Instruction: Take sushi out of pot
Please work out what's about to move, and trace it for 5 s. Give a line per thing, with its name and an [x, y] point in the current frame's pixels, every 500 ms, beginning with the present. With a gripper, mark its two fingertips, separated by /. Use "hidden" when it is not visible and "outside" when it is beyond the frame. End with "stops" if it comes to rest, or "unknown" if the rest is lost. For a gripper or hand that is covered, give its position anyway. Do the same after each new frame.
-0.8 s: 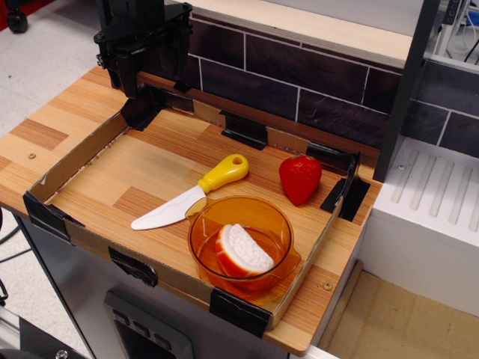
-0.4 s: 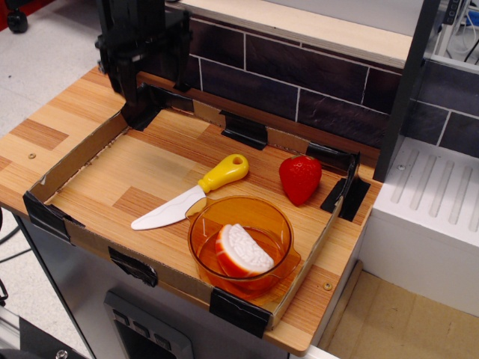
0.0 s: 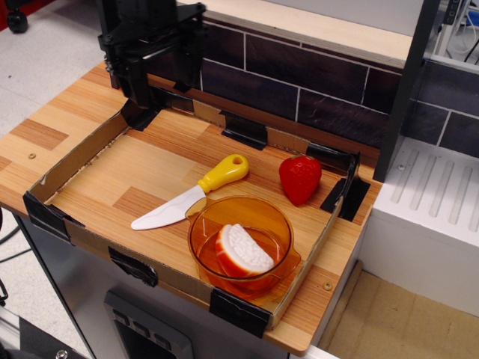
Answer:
salmon sushi piece: [242, 252] [242, 252] [242, 252] [242, 252] [242, 252] [242, 252] [245, 252] [239, 218] [226, 162] [202, 134] [183, 120]
black robot gripper: [144, 106]/[192, 84] [166, 155]/[218, 131] [188, 204]/[244, 177] [203, 235]/[259, 206] [212, 253]/[268, 224] [219, 265]/[271, 238] [225, 270]/[269, 248] [218, 238]/[258, 214] [201, 182]/[242, 154] [181, 151]/[217, 125] [167, 134]/[195, 112]

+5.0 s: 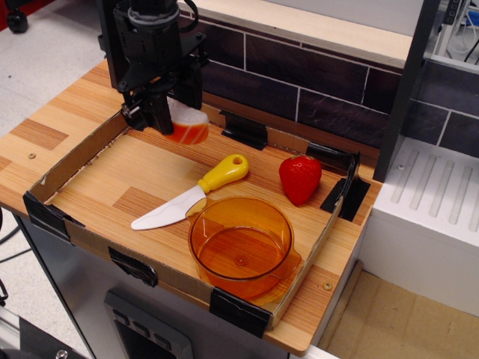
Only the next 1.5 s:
salmon sushi piece: [183, 120] [165, 123] [163, 134] [161, 145]
black robot gripper: [167, 134]/[195, 112] [146, 132]/[179, 114] [135, 136]/[177, 120] [124, 139]/[175, 127]

